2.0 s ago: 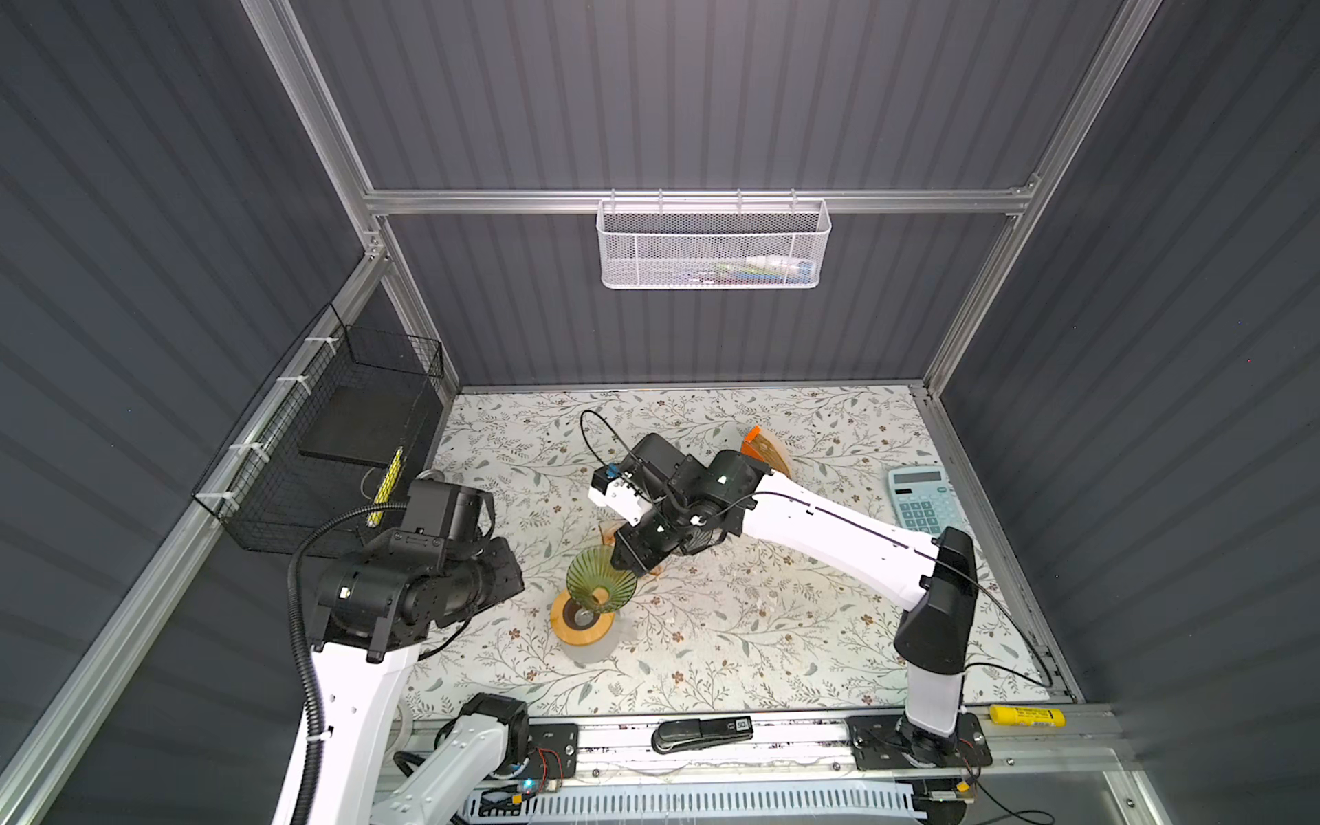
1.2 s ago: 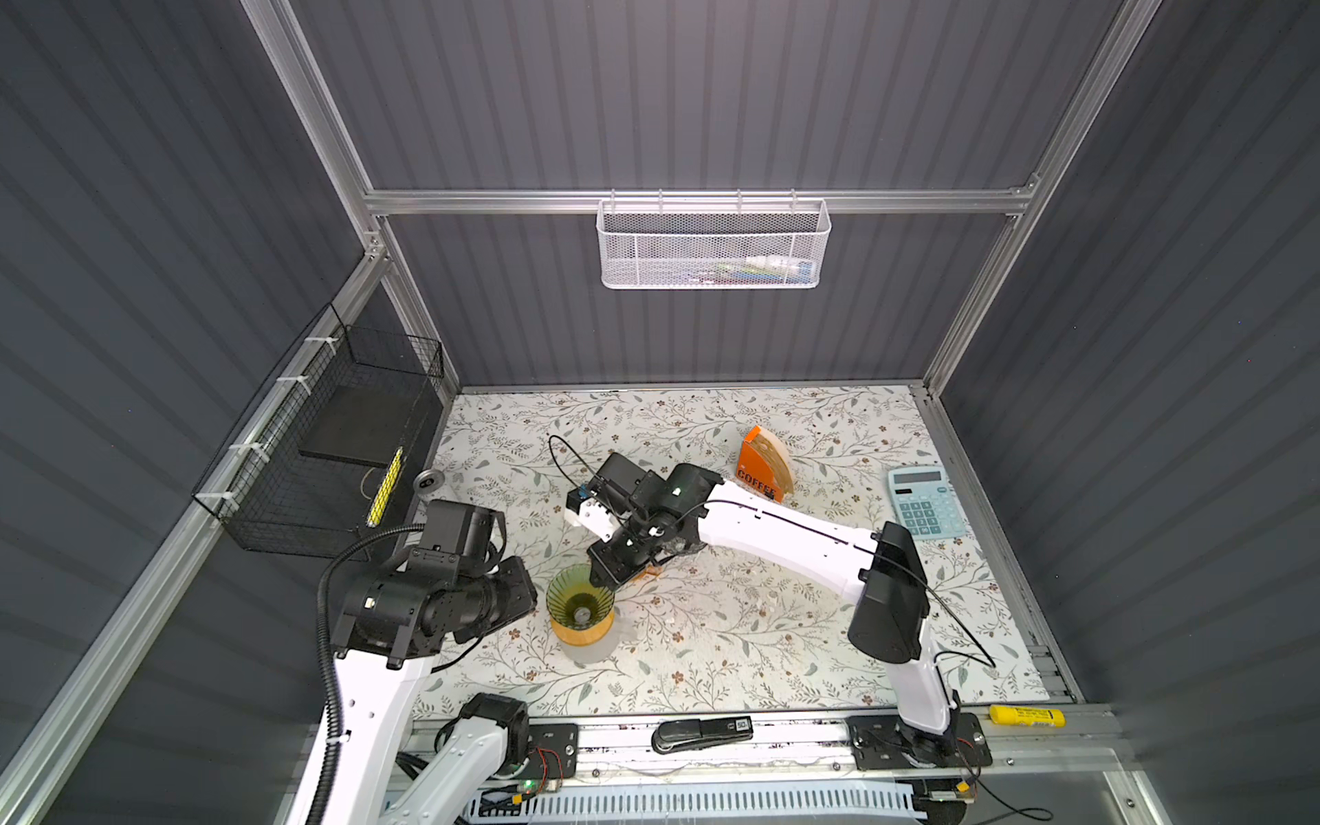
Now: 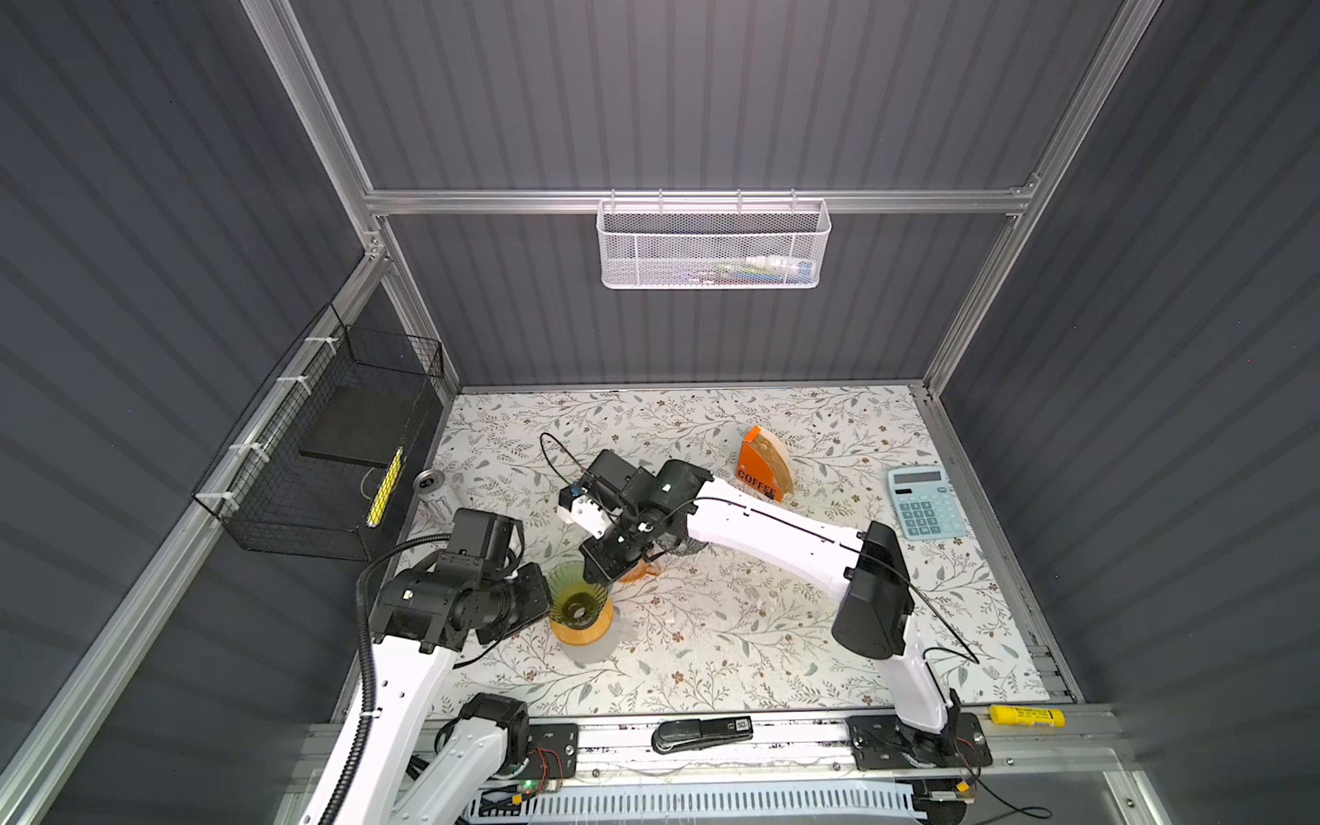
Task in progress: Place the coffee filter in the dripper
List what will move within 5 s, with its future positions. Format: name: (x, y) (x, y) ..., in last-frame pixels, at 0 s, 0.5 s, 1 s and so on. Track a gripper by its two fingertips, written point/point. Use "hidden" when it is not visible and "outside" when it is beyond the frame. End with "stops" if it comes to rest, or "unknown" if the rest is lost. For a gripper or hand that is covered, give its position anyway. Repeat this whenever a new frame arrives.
robot's left gripper: (538, 607)/(550, 601) (544, 611)/(552, 606) (553, 606)/(554, 606) (554, 608)/(554, 607) (555, 609)/(556, 609) (555, 609)/(555, 609) (551, 613)/(551, 612) (546, 612)/(551, 609) (543, 611)/(549, 607) (538, 601)/(545, 596) (540, 550)/(548, 546)
robot's right gripper: (587, 581)/(589, 580) (592, 584)/(593, 582) (594, 583)/(596, 582) (595, 585)/(596, 584) (595, 586)/(596, 585) (594, 585)/(596, 584) (593, 588)/(594, 586) (594, 586)/(597, 583) (589, 579)/(598, 571) (589, 575)/(603, 564) (610, 524)/(625, 514)

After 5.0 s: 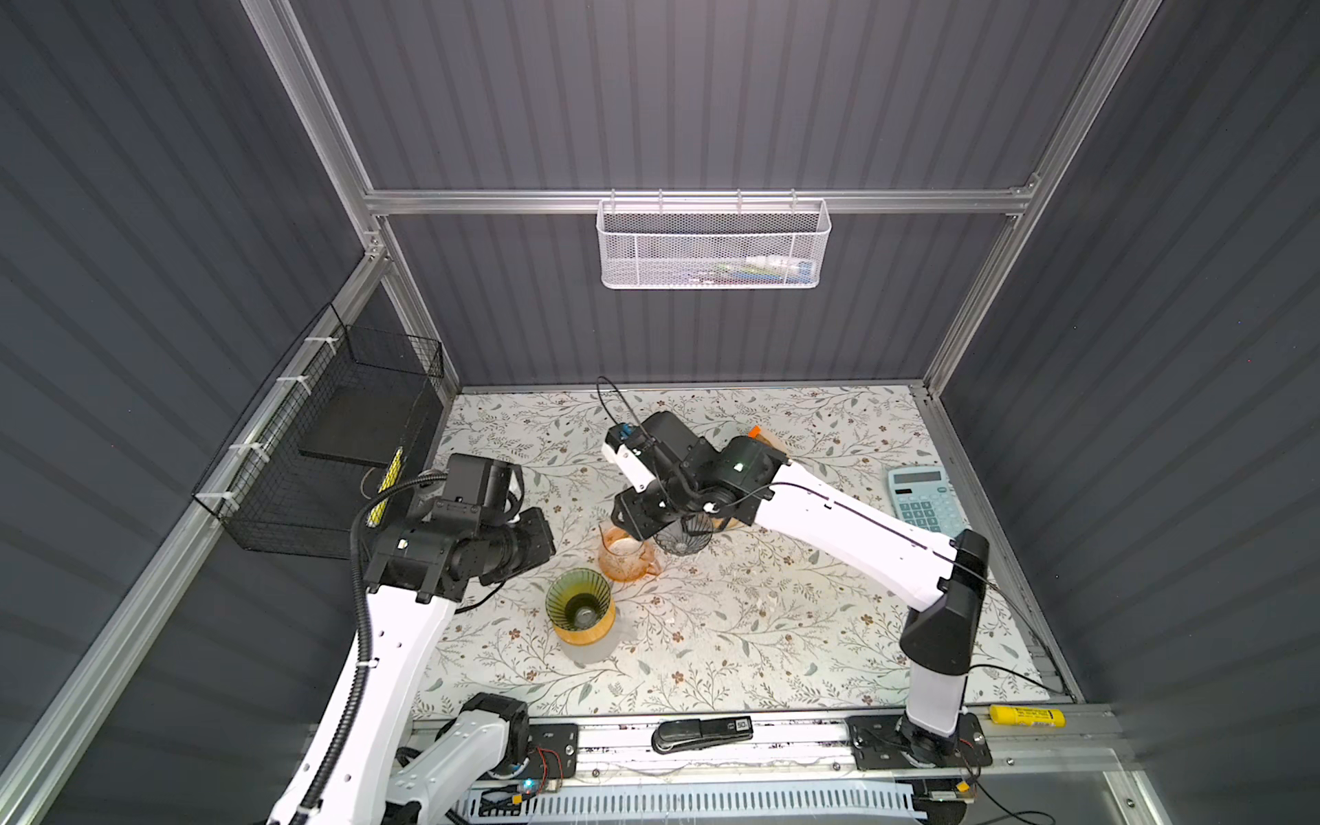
robot's left gripper: (542, 546)/(550, 542) (568, 497)/(575, 493) (600, 461)/(605, 458) (614, 452)/(619, 450) (618, 451)/(623, 448) (618, 453)/(623, 450) stops
robot's right gripper: (615, 520)/(630, 511) (734, 477)/(749, 475) (788, 473)/(798, 474) (782, 482)/(791, 483) (776, 478)/(782, 478) (775, 480)/(782, 480) (774, 481)/(780, 481) (771, 480)/(777, 480) stops

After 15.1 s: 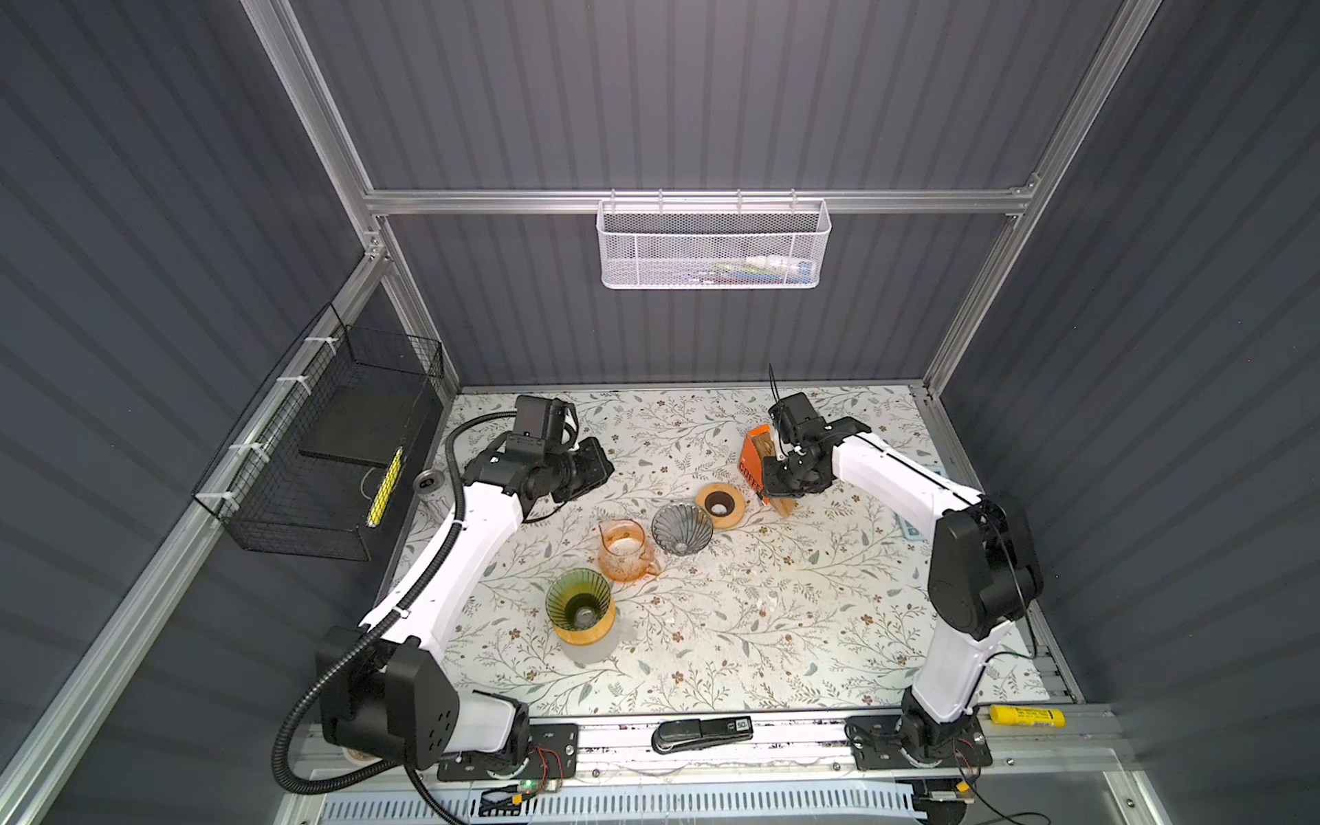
brown paper coffee filter: (778, 485) (775, 493) (777, 497) (729, 503) (658, 515) (630, 551) (602, 588) (596, 591) stops
robot's left gripper: (609, 470)/(613, 467) (609, 468)/(613, 465) (603, 468)/(607, 465) (559, 503)/(566, 499) (499, 568)/(516, 559) (477, 604)/(497, 593) (483, 607)/(502, 596) (487, 605)/(505, 594) (494, 601)/(512, 590) (505, 597)/(521, 587) (517, 580)/(532, 571)
robot's right gripper: (774, 490)/(774, 490) (774, 498)/(774, 498) (776, 502)/(776, 502) (744, 504)/(745, 504) (649, 529)/(649, 528) (607, 582)/(608, 582) (603, 597)/(603, 597) (592, 601)/(596, 597) (584, 602)/(593, 592) (584, 590)/(596, 577) (617, 576)/(629, 565)

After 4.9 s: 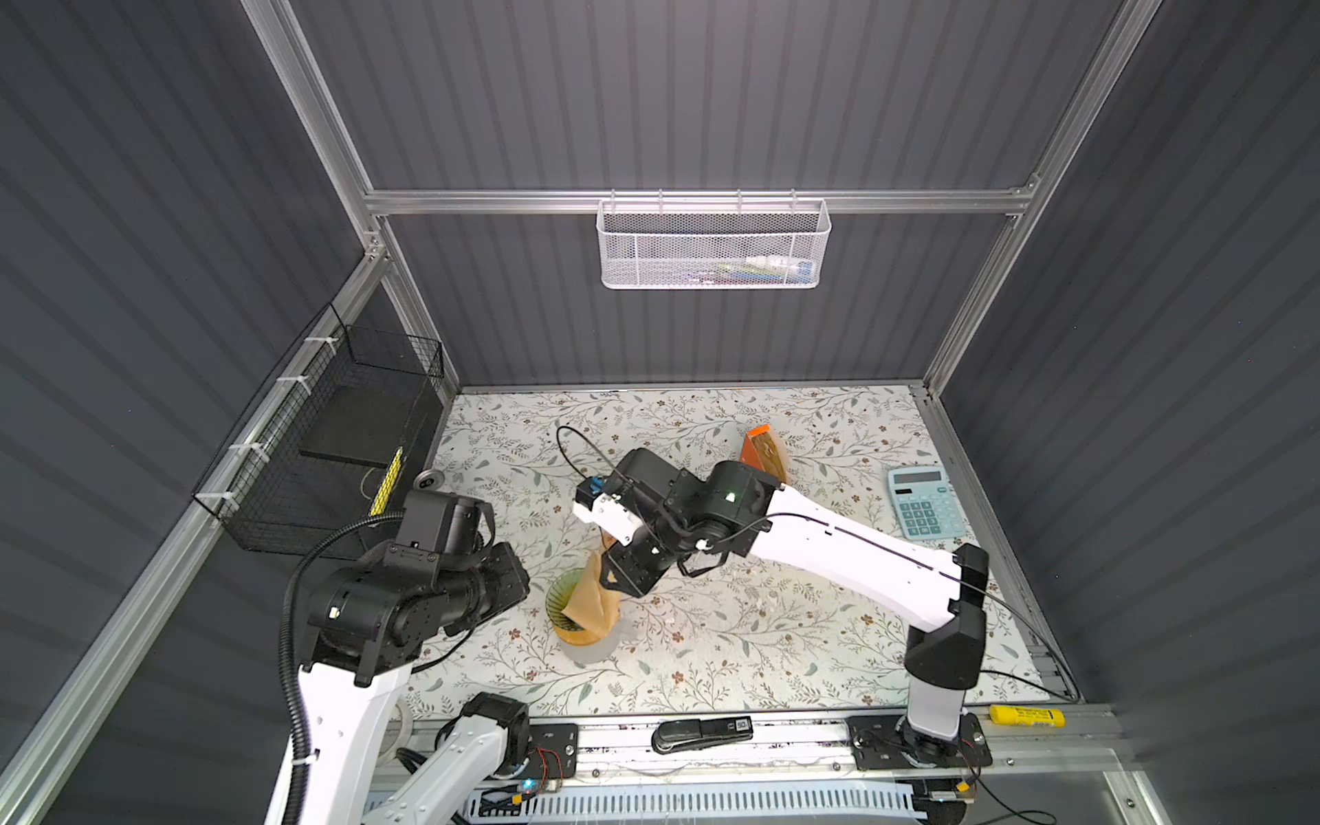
robot's left gripper: (513, 585)/(528, 576) (539, 555)/(551, 549) (560, 555)/(575, 549) (588, 567)/(605, 564) (580, 578)/(595, 576) (567, 591)/(580, 590) (556, 603)/(570, 601) (551, 613)/(565, 611) stops
robot's right gripper: (604, 584)/(616, 572) (659, 556)/(673, 548) (653, 556)/(670, 548) (645, 549)/(661, 542) (642, 551)/(658, 544) (617, 571)/(633, 562) (605, 586)/(621, 576) (602, 585)/(617, 576) (595, 582)/(611, 572) stops

